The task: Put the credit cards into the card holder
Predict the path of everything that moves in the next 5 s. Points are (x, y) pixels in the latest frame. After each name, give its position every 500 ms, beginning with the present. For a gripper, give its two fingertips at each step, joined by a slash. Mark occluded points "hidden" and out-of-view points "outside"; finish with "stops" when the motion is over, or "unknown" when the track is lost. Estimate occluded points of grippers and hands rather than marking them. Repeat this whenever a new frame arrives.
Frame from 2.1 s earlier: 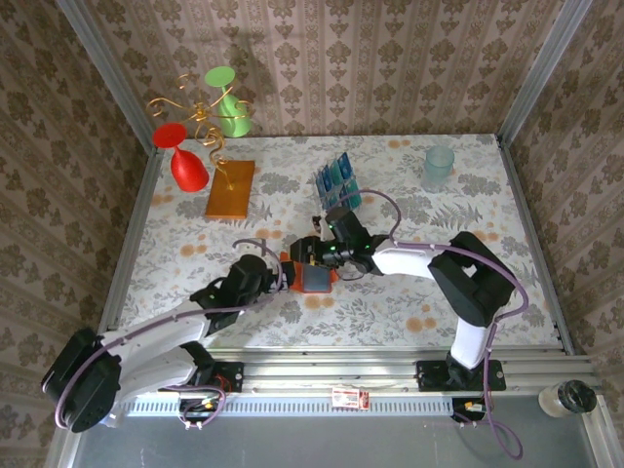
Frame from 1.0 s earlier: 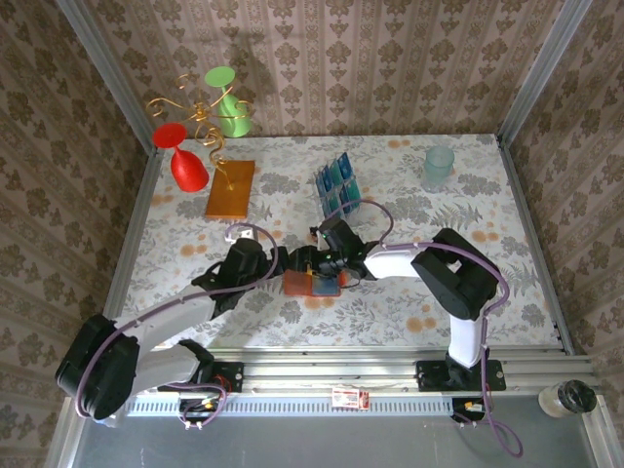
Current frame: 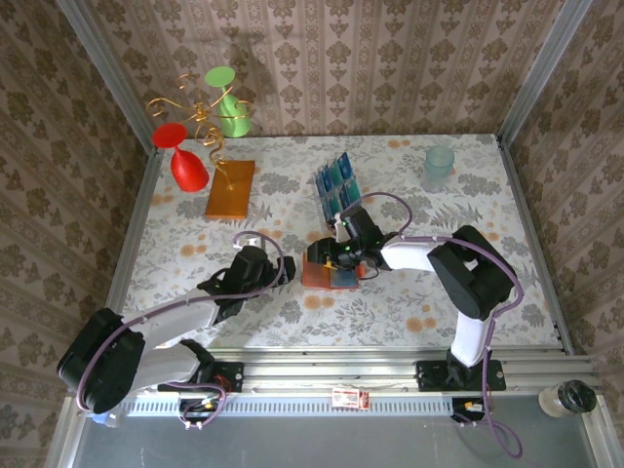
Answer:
blue credit card: (349, 188) (349, 188) (349, 188) (349, 188) (349, 188) hidden hidden hidden hidden hidden (337, 252)
robot's left gripper: (257, 265)/(288, 261) (259, 267)/(290, 263) (275, 261)/(306, 261) (278, 268)/(310, 270) (275, 270)/(307, 272) stops
robot's right gripper: (307, 258)/(321, 262) (321, 257)/(324, 258) (323, 263)/(324, 264) (322, 262)/(324, 263) (325, 212)/(341, 215) (338, 196)/(352, 195) (342, 193)/(350, 191) (345, 197)/(349, 195) (346, 194)/(346, 194) (346, 190)/(346, 190) (339, 255)/(339, 255)

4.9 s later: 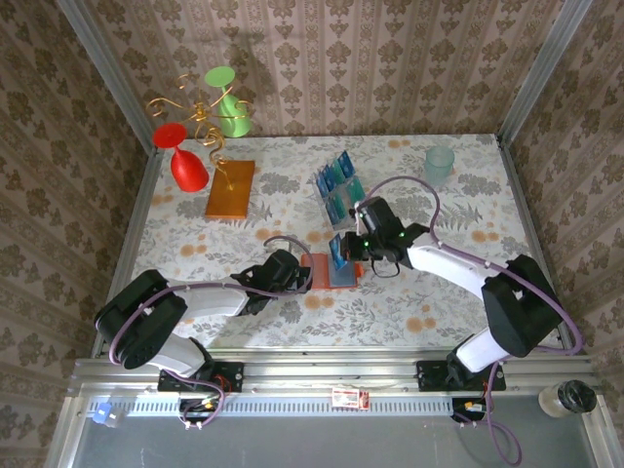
blue credit card: (338, 251) (330, 259) (327, 262) (330, 261) (335, 259) (334, 260) (333, 261) (333, 262) (331, 264) stops
robot's right gripper: (342, 248)/(342, 248) (329, 256)/(329, 256) (330, 261)/(330, 261) (331, 257)/(331, 257) (342, 260)/(342, 260) (339, 259)/(339, 259) (339, 261)/(339, 261) (338, 261)/(338, 261) (336, 262)/(336, 262) (337, 265)/(337, 265) (337, 268)/(337, 268)

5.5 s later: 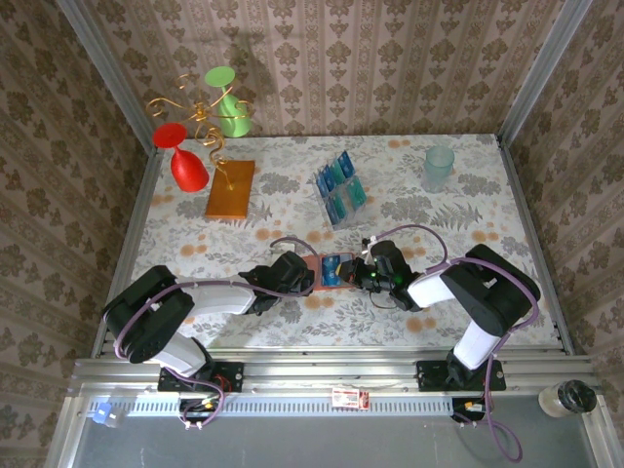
blue credit card: (331, 270) (328, 271) (326, 272) (325, 272) (324, 273) (320, 273) (316, 274) (314, 274) (313, 274) (311, 274) (307, 274)
robot's left gripper: (272, 272)/(305, 275) (272, 272)/(305, 275) (272, 272)/(305, 274) (267, 273)/(300, 274) (266, 273)/(299, 274) (266, 273)/(299, 274) (266, 272)/(299, 273) (252, 269)/(285, 266) stops
robot's right gripper: (338, 271)/(338, 271) (332, 271)/(332, 271) (331, 271)/(331, 271) (332, 272)/(332, 272) (323, 269)/(332, 272) (328, 262)/(330, 262) (319, 271)/(320, 271) (315, 273)/(317, 273) (317, 265)/(318, 265) (318, 267)/(319, 267) (311, 266)/(311, 266)

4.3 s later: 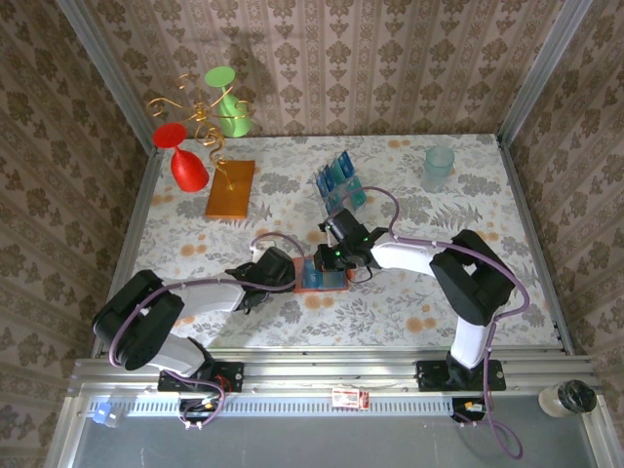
robot's left gripper: (252, 273)/(285, 272) (253, 271)/(286, 271) (253, 271)/(286, 270) (251, 270)/(284, 269) (250, 270)/(283, 269) (250, 270)/(283, 269) (241, 271)/(274, 268) stops
robot's right gripper: (317, 264)/(319, 264) (315, 266)/(315, 266) (309, 265)/(309, 265) (314, 262)/(314, 262) (315, 269)/(315, 269) (311, 273)/(311, 273) (310, 274)/(310, 274) (310, 273)/(310, 273) (315, 262)/(316, 262) (315, 261)/(315, 261) (311, 265)/(312, 265)

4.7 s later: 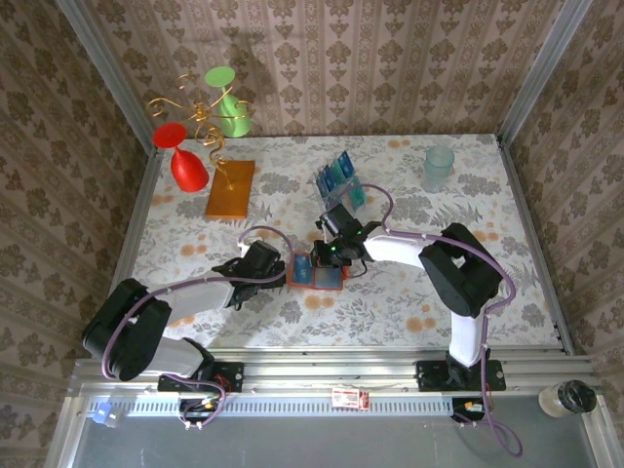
robot's left gripper: (242, 271)/(276, 269) (243, 272)/(276, 270) (244, 271)/(277, 269) (237, 262)/(270, 257) (274, 252)/(308, 252) (281, 262)/(314, 263) (281, 264)/(314, 266) (280, 268)/(310, 269) stops
robot's right gripper: (314, 262)/(315, 262) (310, 264)/(311, 265) (308, 263)/(308, 264) (313, 248)/(315, 248) (324, 247)/(325, 247) (329, 259)/(330, 260) (324, 261)/(325, 261) (322, 260)/(325, 261) (321, 260)/(332, 261) (320, 259)/(329, 261) (312, 257)/(323, 260)

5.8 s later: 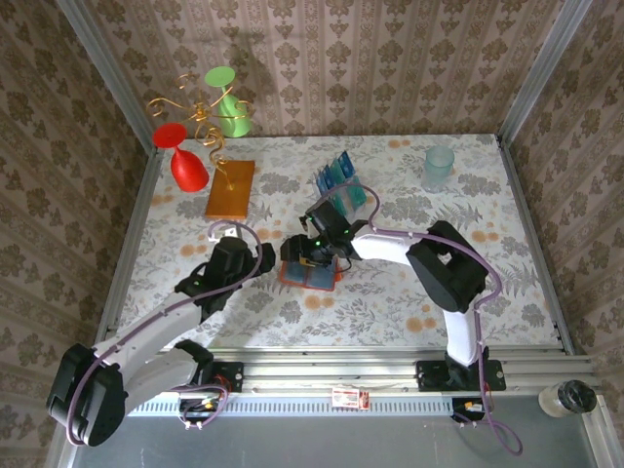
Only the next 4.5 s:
robot's left gripper: (234, 257)/(266, 249) (236, 264)/(268, 256) (248, 262)/(280, 256) (260, 259)/(293, 258) (259, 262)/(291, 261) (260, 267)/(292, 267) stops
robot's right gripper: (284, 257)/(301, 260) (284, 257)/(301, 261) (299, 252)/(315, 256) (331, 264)/(350, 263) (346, 272)/(348, 272) (352, 269)/(352, 269) (353, 267)/(362, 266) (350, 216)/(361, 216) (343, 193)/(351, 192) (341, 200)/(346, 199)

